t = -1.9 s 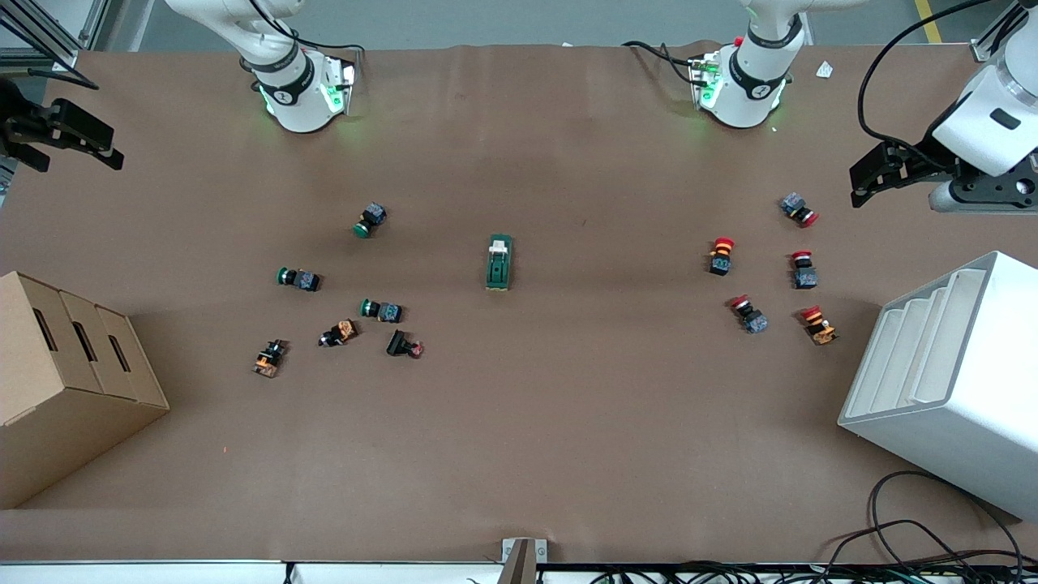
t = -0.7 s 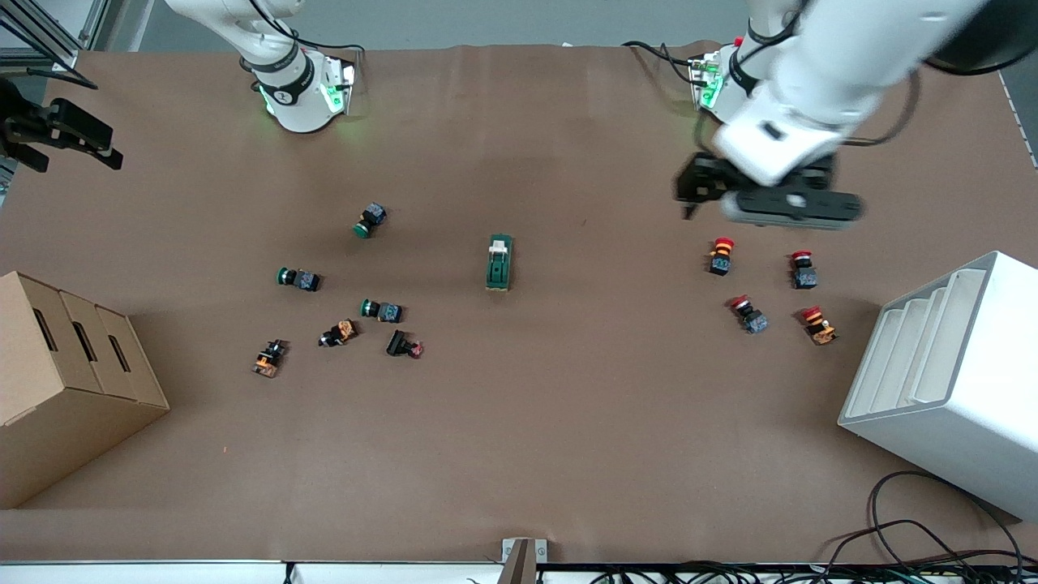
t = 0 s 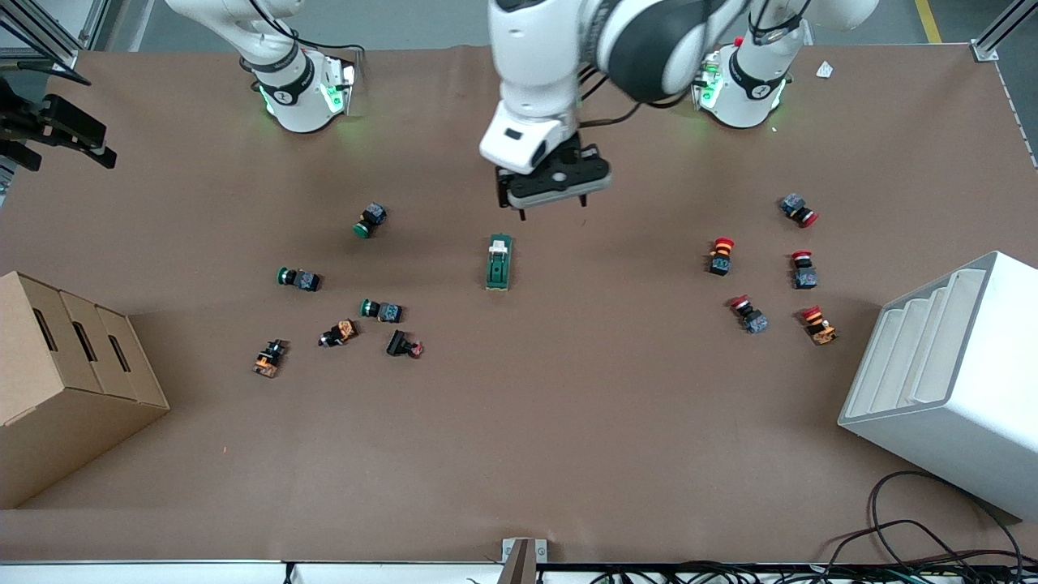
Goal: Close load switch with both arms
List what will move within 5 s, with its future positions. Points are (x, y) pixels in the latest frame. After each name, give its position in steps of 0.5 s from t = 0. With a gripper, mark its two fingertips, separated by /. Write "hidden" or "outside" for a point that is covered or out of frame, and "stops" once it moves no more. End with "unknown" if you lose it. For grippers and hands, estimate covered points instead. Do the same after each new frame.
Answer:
robot's left gripper: (524, 216)/(579, 203) (480, 222)/(526, 206) (482, 234)/(524, 224) (481, 239)/(522, 232) (474, 246)/(514, 244) (490, 258)/(529, 257) (487, 258)/(527, 257) stops
robot's right gripper: (42, 165)/(112, 162) (69, 200)/(135, 197) (112, 242)/(171, 240) (226, 250)/(278, 262) (329, 260)/(373, 280) (417, 261)/(455, 283) (449, 253)/(483, 274) (464, 247)/(496, 268) (466, 245)/(498, 266) (478, 248)/(509, 268) (483, 249)/(514, 267)

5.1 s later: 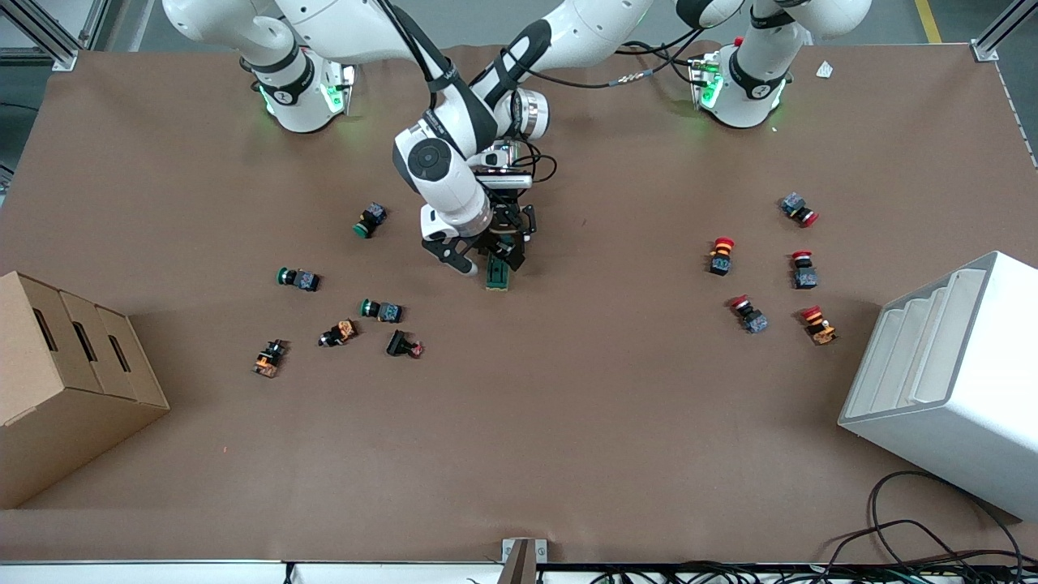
robot's right gripper: (485, 249)/(515, 267) (490, 250)/(521, 269) (490, 250)/(520, 271) (489, 260)/(519, 283) (492, 256)/(522, 279) (498, 253)/(528, 277) (497, 258)/(527, 282) (494, 276)/(525, 299) (493, 283)/(523, 307) (468, 301)/(501, 324) (307, 319)/(353, 329)

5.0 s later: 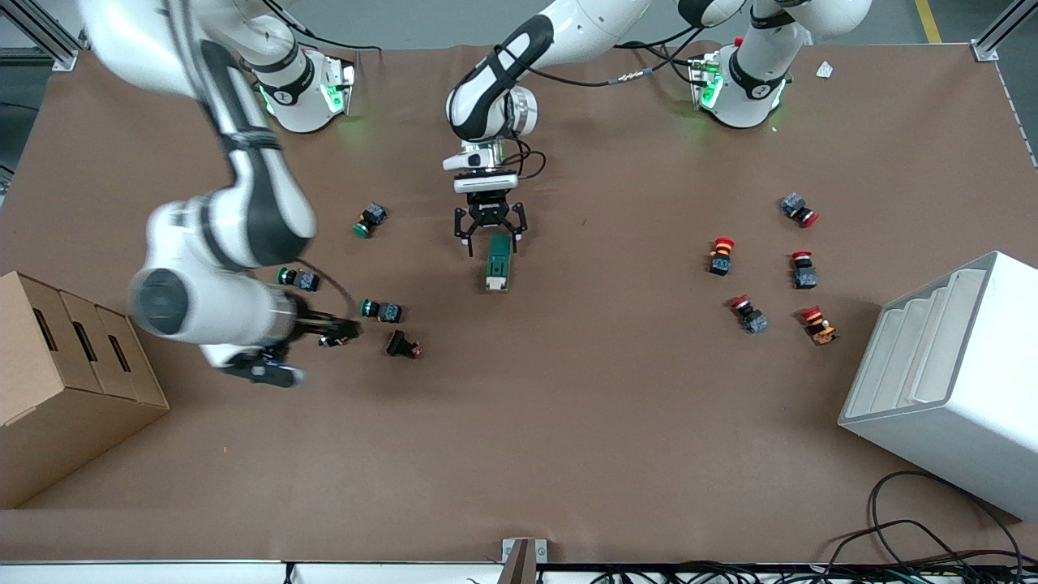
robot's left gripper: (473, 257)/(514, 253) (450, 269)/(494, 257) (456, 267)/(506, 253) (504, 260)/(559, 241) (549, 273)/(604, 252) (628, 274)/(685, 252) (775, 235)/(843, 231) (847, 220)/(917, 217) (863, 200)/(933, 200) (848, 181)/(916, 182) (850, 183)/(919, 184)
robot's right gripper: (307, 319)/(353, 329) (135, 285)/(192, 285) (77, 278)/(138, 277) (72, 274)/(135, 272) (66, 263)/(130, 267) (42, 239)/(110, 240) (45, 219)/(112, 220) (38, 180)/(109, 180) (36, 164)/(107, 163) (44, 167)/(115, 165) (46, 168)/(117, 166)

